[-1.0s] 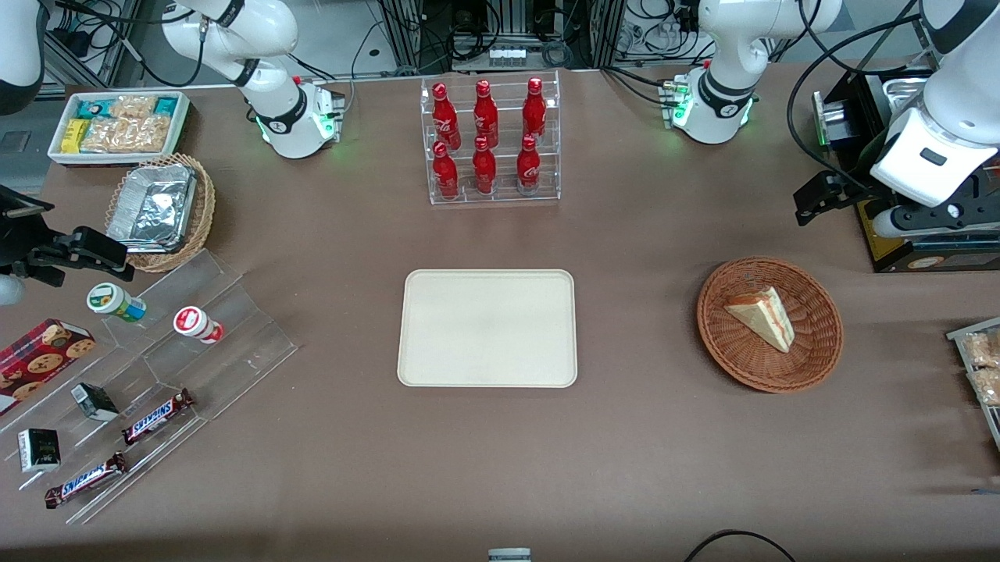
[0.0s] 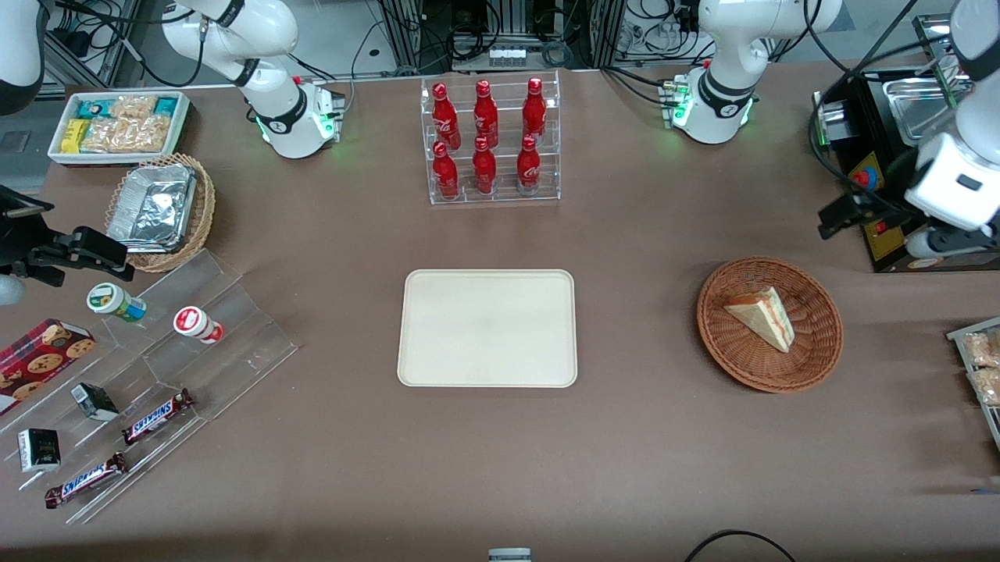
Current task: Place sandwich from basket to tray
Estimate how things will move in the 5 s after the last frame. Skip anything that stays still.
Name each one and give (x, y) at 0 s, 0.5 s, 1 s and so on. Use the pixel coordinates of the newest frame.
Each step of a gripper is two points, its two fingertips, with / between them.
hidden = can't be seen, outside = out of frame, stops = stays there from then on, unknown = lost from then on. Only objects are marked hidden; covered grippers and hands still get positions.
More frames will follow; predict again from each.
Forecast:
triangular sandwich: (762, 317) (762, 317) (762, 317) (762, 317) (762, 317) (762, 317) (762, 317) (769, 318) (690, 317) (598, 322) hidden
gripper: (824, 234)/(884, 223) (829, 286)/(879, 267) (816, 324)/(856, 302) (793, 335)/(826, 309) (771, 340)/(799, 312) (752, 333)/(780, 305) (749, 322)/(765, 307) (760, 317)/(776, 306) (683, 326)/(704, 320) (590, 324)/(611, 323) (549, 320)/(569, 321)

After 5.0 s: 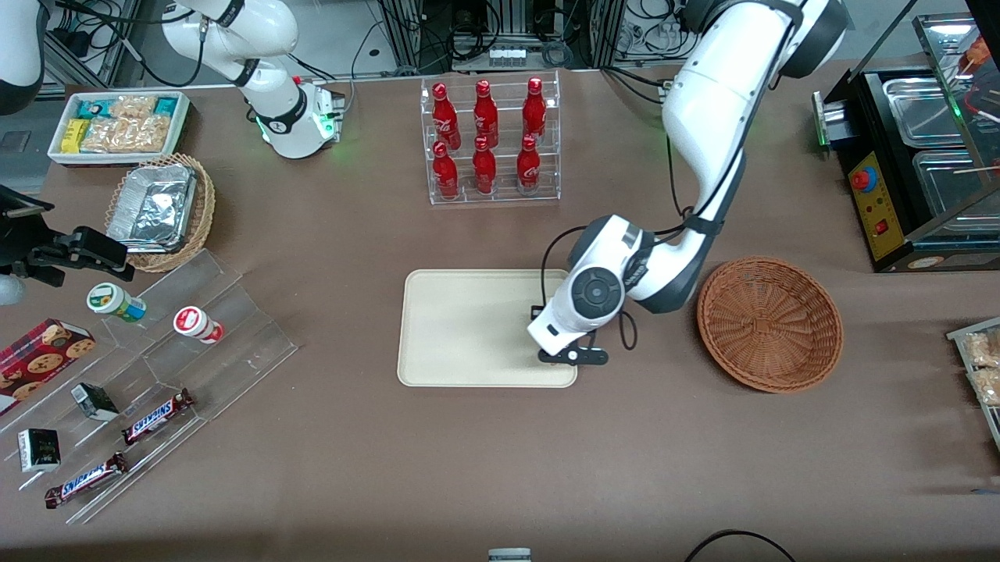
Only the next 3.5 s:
gripper: (551, 321)/(571, 321) (536, 318)/(555, 318) (529, 324)/(565, 325) (545, 320)/(592, 316) (654, 324)/(705, 308) (760, 293)/(813, 277) (789, 236)/(848, 228) (826, 207)/(889, 202)

